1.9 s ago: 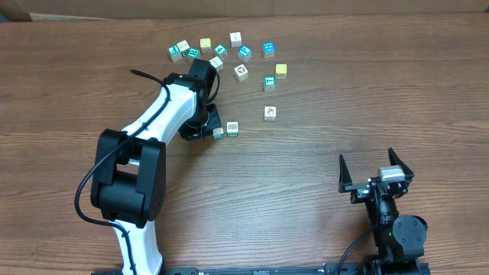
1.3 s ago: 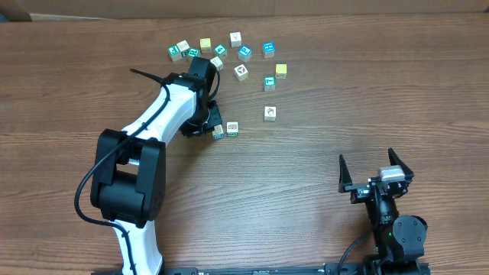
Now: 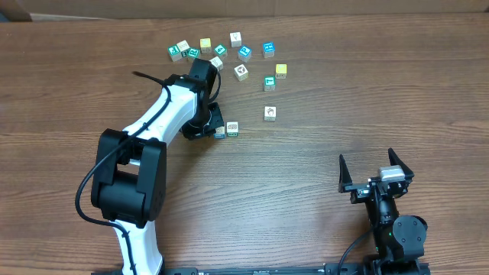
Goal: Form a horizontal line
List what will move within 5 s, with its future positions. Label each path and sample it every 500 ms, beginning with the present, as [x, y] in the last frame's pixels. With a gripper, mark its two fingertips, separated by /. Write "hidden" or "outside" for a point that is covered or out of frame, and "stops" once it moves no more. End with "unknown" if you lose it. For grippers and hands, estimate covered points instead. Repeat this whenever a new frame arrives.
robot's left gripper: [209, 133]/[209, 133] [211, 132]/[211, 132] [212, 128]/[212, 128] [212, 127]/[212, 127] [187, 113]/[187, 113] [143, 103]/[151, 98] [118, 113]/[147, 92] stops

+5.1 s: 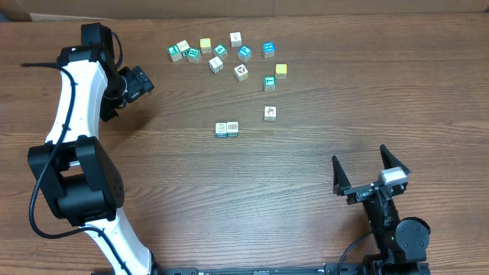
robot's right gripper: [337, 157]/[379, 146] [345, 158]/[389, 145] [354, 144]/[401, 131] [338, 119]/[380, 115] [322, 122]/[359, 122] [328, 119]/[350, 120] [337, 123]/[337, 123] [331, 122]/[332, 122] [309, 89]/[310, 89] [248, 83]/[248, 83] [239, 95]/[239, 95]

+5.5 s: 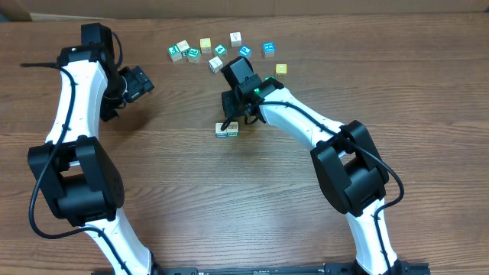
robot's right gripper: [235, 104]/[235, 104] [235, 112]/[237, 112] [237, 116]/[239, 116] [236, 116]/[237, 116] [236, 118]/[236, 117] [234, 117]/[235, 117] [233, 111]/[234, 111] [229, 75]/[251, 71] [260, 98]/[294, 96] [268, 108]/[286, 107] [272, 112]/[286, 111]

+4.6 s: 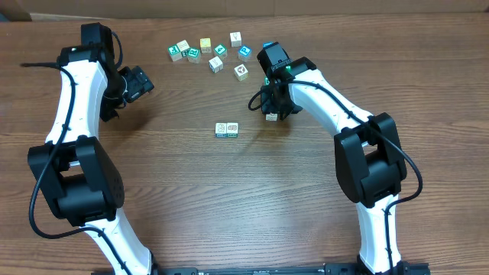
white block with hand picture: [271, 114] [274, 115] [271, 118] [266, 121] [255, 126] [253, 126] [251, 126] stops
robot's right gripper: [270, 108]/[284, 108] [271, 113]/[284, 112] [273, 114]/[279, 114] [263, 121]/[270, 121] [255, 124]/[262, 125] [252, 125]/[260, 126] [250, 124]/[258, 124] [249, 126]/[257, 126] [249, 126]/[257, 126] [247, 125]/[259, 126] [255, 113]/[266, 114]

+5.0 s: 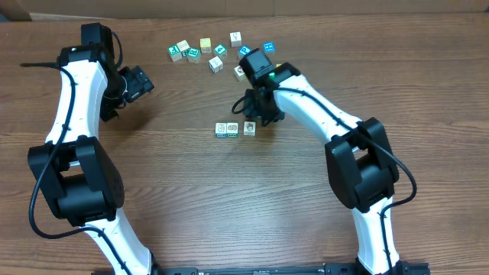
robot's right gripper: [255, 113]/[266, 114] [273, 122]/[273, 122] [271, 124]/[271, 124] [271, 126]/[271, 126] [271, 128]/[271, 128] [270, 127]/[270, 127] [265, 126]/[265, 126] [258, 128]/[258, 128] [256, 129]/[256, 129] stops

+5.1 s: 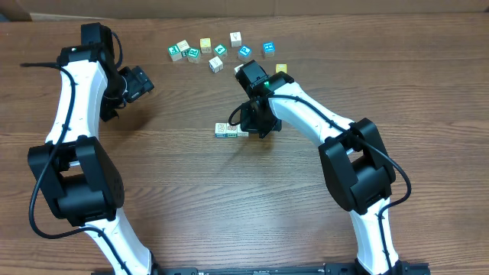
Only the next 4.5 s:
robot's right gripper: [255, 129]/[255, 129] [266, 119]/[266, 119] [256, 104]/[256, 104] [246, 114]/[246, 114] [246, 117]/[246, 117] [245, 118]/[245, 118] [244, 119]/[245, 119] [244, 112]/[250, 112] [248, 64]/[273, 63] [259, 62]/[282, 60]

